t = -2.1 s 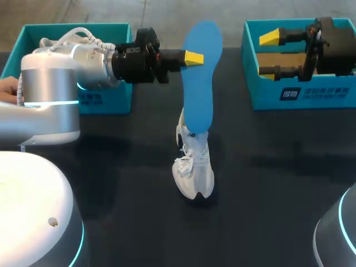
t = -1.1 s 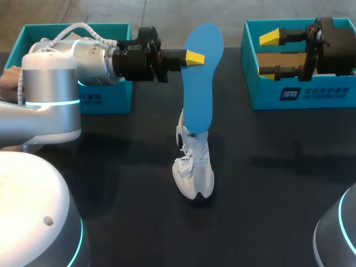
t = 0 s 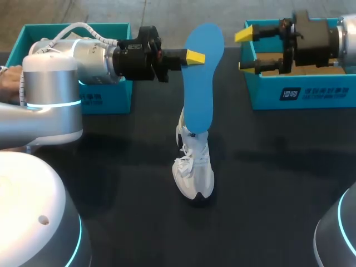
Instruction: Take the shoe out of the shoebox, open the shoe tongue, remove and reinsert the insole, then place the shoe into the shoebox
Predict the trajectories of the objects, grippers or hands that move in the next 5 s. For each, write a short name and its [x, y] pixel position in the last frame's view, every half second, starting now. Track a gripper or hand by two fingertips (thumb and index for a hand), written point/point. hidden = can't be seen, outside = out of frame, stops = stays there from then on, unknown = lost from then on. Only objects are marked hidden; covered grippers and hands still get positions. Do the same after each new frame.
human hand on the right: [22, 88]/[26, 75] [22, 87]/[26, 73] [21, 85]/[26, 71] [21, 85]/[26, 71] [22, 84]/[26, 72] [22, 83]/[26, 72] [22, 52]/[27, 51] [35, 41]/[43, 43] [41, 45]/[52, 46] [44, 50]/[59, 50] [42, 52]/[56, 51]
human hand on the left: [27, 140]/[38, 145] outside outside outside outside outside [22, 106]/[24, 97] [23, 103]/[25, 91] [23, 103]/[26, 93] [23, 105]/[27, 97] [23, 105]/[27, 100]
robot's right gripper: [235, 40]/[239, 65] [226, 37]/[231, 61] [230, 29]/[243, 56] [221, 26]/[244, 52] [212, 20]/[242, 43] [203, 21]/[239, 37] [187, 31]/[227, 42] [179, 38]/[220, 45] [173, 42]/[213, 48] [176, 45]/[217, 49] [176, 45]/[218, 48]

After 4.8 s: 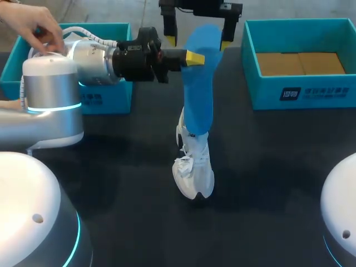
human hand on the right: [46, 53]/[62, 52] [38, 51]/[47, 48] [38, 50]/[46, 48] [41, 49]/[49, 47] [40, 49]/[48, 48] [41, 48]/[47, 48] [41, 48]/[50, 49] outside outside outside outside
human hand on the left: [23, 106]/[27, 100] [23, 105]/[27, 100] [18, 94]/[22, 85] [14, 83]/[18, 71] [16, 73]/[20, 66] [18, 81]/[21, 72] [16, 78]/[21, 72] outside outside outside outside
robot's right gripper: [177, 45]/[218, 49] [177, 43]/[218, 48] [194, 40]/[234, 48] [212, 35]/[251, 45] [231, 36]/[266, 49] [242, 43]/[271, 58] [254, 47]/[274, 66] [262, 50]/[272, 72] [262, 47]/[265, 71] [259, 47]/[261, 71] [261, 49]/[261, 74]

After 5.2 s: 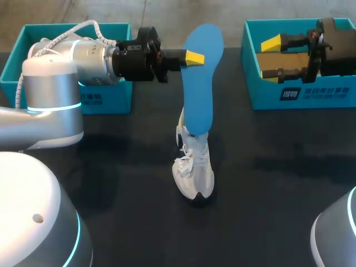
blue and black insole: [201, 77] [200, 75] [202, 66] [202, 63] [202, 60] [202, 61] [205, 63] [202, 65] [197, 63] [196, 58] [199, 54]
robot's left gripper: [204, 61]/[203, 60] [203, 65]/[203, 65] [204, 64]/[204, 64] [205, 64]/[205, 66] [205, 64]/[204, 66] [205, 63]/[205, 66] [210, 62]/[210, 64] [206, 67]/[206, 69] [199, 61]/[199, 62] [196, 55]/[196, 57] [201, 52]/[201, 53]
robot's right gripper: [261, 50]/[261, 74] [261, 50]/[261, 74] [261, 50]/[261, 74] [261, 50]/[261, 74] [261, 49]/[261, 74] [261, 49]/[261, 74] [261, 49]/[261, 74] [261, 49]/[261, 74] [261, 49]/[261, 74] [257, 50]/[257, 75] [238, 53]/[239, 73]

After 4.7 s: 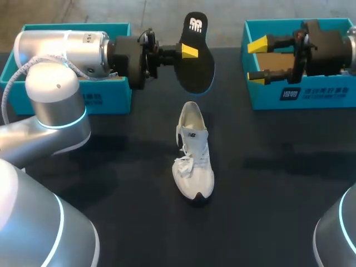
blue and black insole: [195, 56] [201, 53] [206, 52] [210, 51] [213, 51] [213, 52] [215, 52] [220, 48] [219, 42] stops
robot's left gripper: [197, 55]/[197, 57] [204, 52]/[203, 53] [207, 52]/[207, 53] [213, 49]/[213, 51] [215, 49]/[215, 51] [216, 49]/[216, 51] [210, 43]/[211, 59] [191, 46]/[191, 69] [174, 59]/[171, 77] [167, 61]/[160, 77] [167, 60]/[160, 77]
robot's right gripper: [248, 51]/[249, 76] [234, 53]/[235, 69] [222, 54]/[224, 67] [214, 56]/[216, 67] [211, 57]/[212, 66] [211, 62]/[211, 64] [212, 62]/[212, 63] [219, 60]/[219, 61] [218, 59]/[218, 59] stops

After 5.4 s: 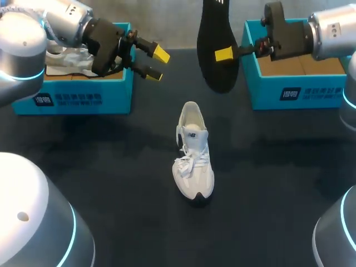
blue and black insole: [217, 41] [217, 41] [216, 40] [212, 38] [206, 39] [202, 43] [199, 50] [200, 55] [202, 56] [202, 56] [197, 57]
robot's left gripper: [167, 60]/[160, 77] [167, 60]/[160, 77] [167, 62]/[160, 77] [163, 62]/[155, 77] [167, 65]/[156, 79] [165, 74]/[155, 86] [168, 86]/[156, 97] [175, 90]/[163, 102] [177, 90]/[165, 102] [177, 90]/[164, 103] [173, 88]/[161, 105]
robot's right gripper: [215, 57]/[215, 57] [215, 57]/[215, 57] [215, 57]/[215, 57] [210, 55]/[210, 55] [205, 57]/[205, 56] [201, 64]/[201, 64] [196, 72]/[196, 72] [199, 79]/[199, 79] [201, 80]/[201, 80] [201, 80]/[201, 80] [196, 80]/[196, 80]

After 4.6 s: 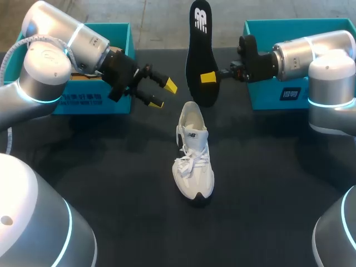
blue and black insole: [202, 56] [197, 59] [195, 66] [195, 71] [195, 77] [195, 80] [195, 75] [197, 79] [197, 82] [195, 80] [194, 78]
robot's left gripper: [175, 91]/[163, 104] [174, 86]/[161, 104] [175, 83]/[161, 104] [176, 85]/[163, 107] [175, 87]/[162, 109] [176, 86]/[162, 108] [174, 87]/[161, 108] [174, 87]/[162, 108] [174, 87]/[161, 108] stops
robot's right gripper: [201, 79]/[201, 79] [195, 81]/[195, 81] [193, 87]/[193, 87] [193, 92]/[193, 92] [192, 98]/[192, 98] [194, 102]/[194, 101] [194, 95]/[193, 95] [196, 99]/[196, 99] [195, 102]/[195, 102] [195, 100]/[194, 100] [193, 98]/[193, 98]

